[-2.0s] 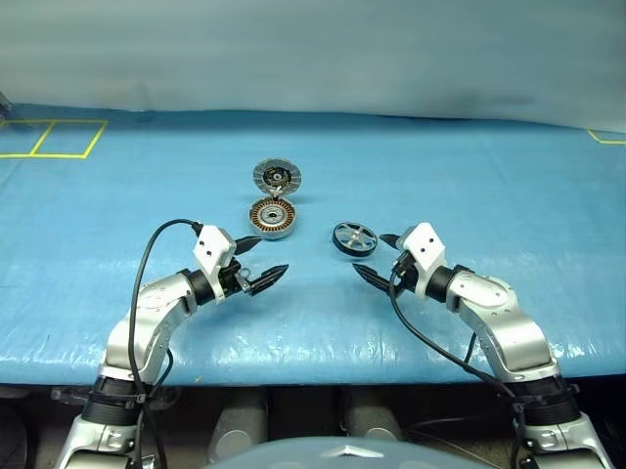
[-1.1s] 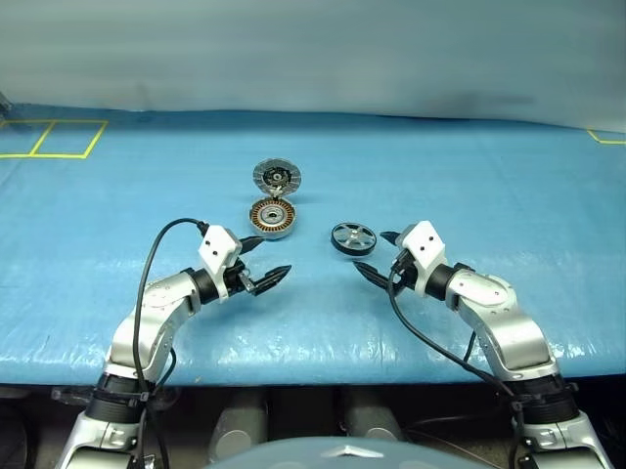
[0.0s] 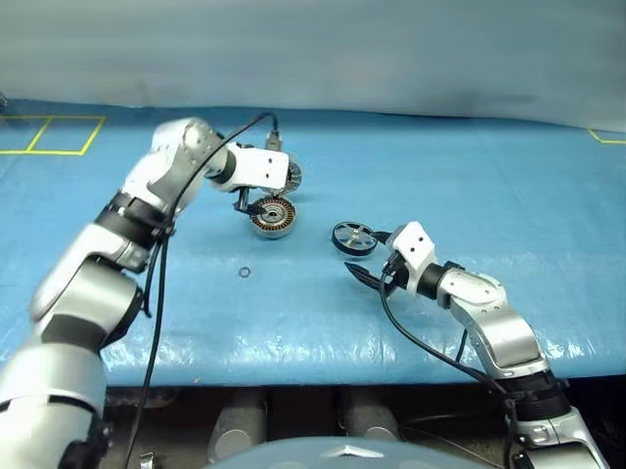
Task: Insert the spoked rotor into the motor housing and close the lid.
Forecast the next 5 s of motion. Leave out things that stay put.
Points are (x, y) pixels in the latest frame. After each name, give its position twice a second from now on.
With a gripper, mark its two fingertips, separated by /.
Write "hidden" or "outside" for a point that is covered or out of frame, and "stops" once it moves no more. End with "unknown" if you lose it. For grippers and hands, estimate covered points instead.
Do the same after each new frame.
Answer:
motor housing with copper coils: (272, 218) (272, 218) (272, 218) (272, 218) (275, 221) (279, 225) (294, 247) (304, 263) (313, 264) stops
round silver motor lid: (277, 177) (276, 173) (276, 173) (276, 173) (279, 176) (283, 181) (299, 202) (310, 218) (328, 221) stops
left gripper: (271, 186)/(266, 211) (273, 186)/(246, 206) (280, 203)/(249, 224) (284, 208)/(253, 232) (286, 211)/(261, 235) (290, 215)/(268, 240) (304, 236)/(281, 262) (314, 251)/(290, 277) (319, 245)/(289, 285) (309, 231)/(302, 271) (285, 234)/(299, 269)
right gripper: (370, 234)/(344, 263) (378, 233)/(354, 265) (381, 234)/(356, 267) (380, 234)/(355, 267) (388, 234)/(361, 265) (397, 234)/(367, 262) (396, 237)/(367, 266) (392, 238)/(361, 266) (389, 239)/(358, 267) (385, 240)/(355, 267) (383, 244)/(354, 272)

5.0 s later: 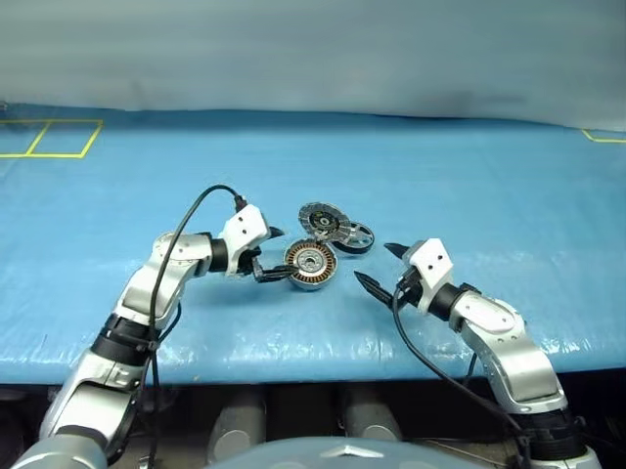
small metal washer: (245, 272) hidden (247, 271) (249, 271) (250, 270) (254, 266) (262, 256) (289, 258) (316, 260) stops
left gripper: (285, 234)/(299, 269) (247, 236)/(270, 264) (233, 255)/(257, 277) (238, 257)/(257, 275) (243, 257)/(259, 273) (249, 256)/(260, 267) (258, 249)/(265, 255) (286, 252)/(292, 259) (314, 254)/(319, 262) (317, 247)/(325, 267) (319, 250)/(324, 258)
right gripper: (383, 244)/(354, 272) (377, 255)/(348, 282) (375, 258)/(346, 285) (371, 258)/(343, 286) (362, 267)/(336, 297) (361, 265)/(335, 295) (359, 265)/(333, 295) (359, 269)/(333, 301) stops

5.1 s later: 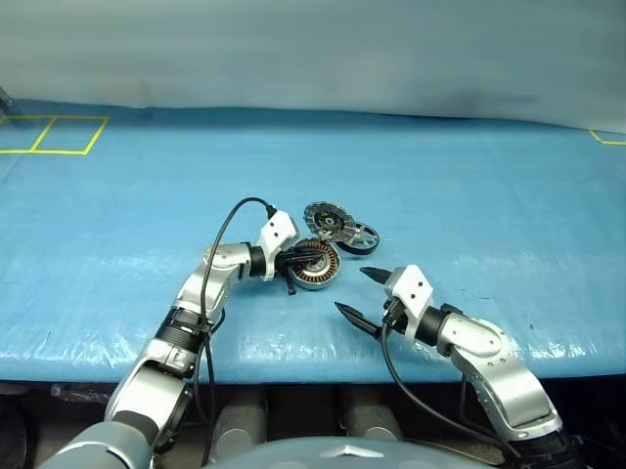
round silver motor lid: (329, 223) (329, 223) (329, 223) (329, 223) (330, 222) (333, 221) (317, 217) stops
left gripper: (320, 251)/(324, 256) (317, 252)/(320, 257) (307, 252)/(310, 258) (288, 253)/(292, 257) (290, 255)/(294, 258) (299, 257)/(302, 261) (296, 264)/(299, 268) (287, 266)/(290, 270) (285, 268)/(288, 272) stops
right gripper: (360, 269)/(335, 302) (361, 265)/(334, 296) (363, 255)/(336, 285) (367, 237)/(342, 268) (369, 223)/(351, 252) (375, 211)/(362, 233) (382, 216)/(372, 238) (369, 221)/(358, 244) (362, 224)/(351, 241) (360, 228)/(354, 238) (364, 229)/(359, 238)

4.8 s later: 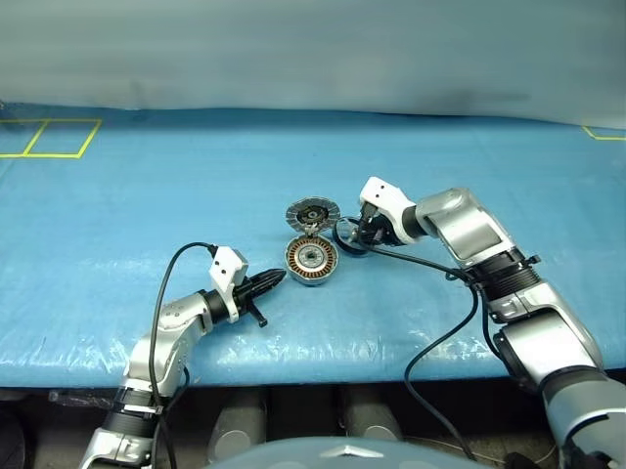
spoked rotor with black rim: (353, 236) (360, 231) (369, 230) (356, 236) (344, 241) (334, 246) (327, 244) (319, 242) (314, 247) (304, 253) (306, 250)
right gripper: (361, 230)/(355, 238) (369, 227)/(365, 236) (379, 227)/(376, 237) (367, 233)/(362, 244) (354, 239)/(349, 251) (343, 244)/(337, 257) (337, 242)/(332, 256) (330, 238)/(325, 254) (327, 242)/(321, 256) (326, 236)/(319, 251) (323, 235)/(318, 243)

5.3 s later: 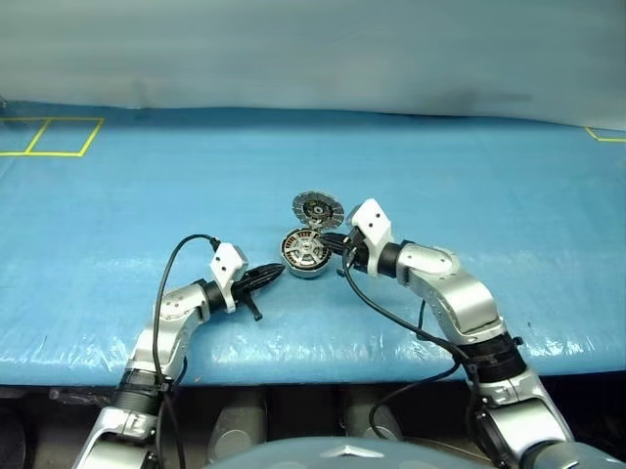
round silver motor lid: (318, 210) (317, 210) (317, 210) (317, 210) (313, 210) (310, 213) (301, 235) (299, 249) stops
left gripper: (282, 264)/(285, 268) (278, 266)/(281, 270) (281, 254)/(284, 258) (286, 238)/(289, 242) (275, 252)/(278, 256) (269, 255)/(272, 259) stops
right gripper: (322, 234)/(317, 238) (315, 240)/(311, 244) (331, 227)/(327, 231) (353, 210)/(349, 213) (346, 190)/(342, 194) (311, 190)/(307, 193) (297, 218)/(292, 222) (297, 233)/(289, 241) (307, 227)/(287, 243) (303, 229)/(281, 250) (303, 231)/(282, 254)

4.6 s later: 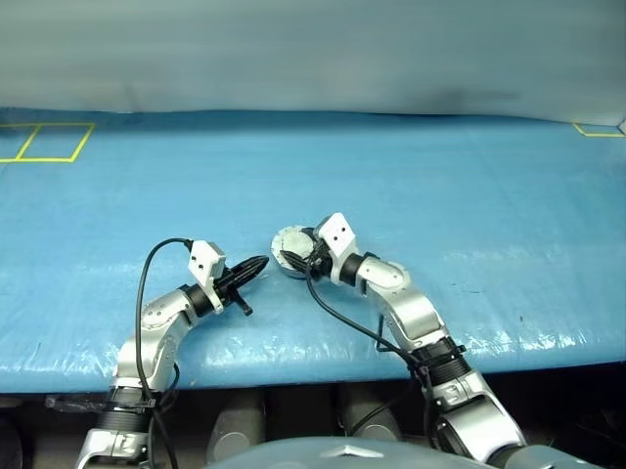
motor housing with copper coils: (297, 253) (300, 255) (303, 257) (304, 258) (306, 259) stops
round silver motor lid: (297, 248) (300, 251) (303, 253) (304, 254) (306, 253) (307, 254) stops
left gripper: (266, 256)/(269, 260) (266, 257)/(269, 260) (266, 257)/(269, 261) (268, 257)/(271, 261) (269, 258)/(272, 262) (270, 259)/(273, 263) (271, 260)/(274, 263) (273, 258)/(276, 261) (276, 252)/(280, 256) (286, 241)/(289, 245) (290, 249)/(293, 254)
right gripper: (301, 230)/(280, 251) (303, 232)/(283, 254) (305, 234)/(286, 257) (306, 234)/(288, 258) (308, 234)/(290, 255) (309, 235)/(290, 257) stops

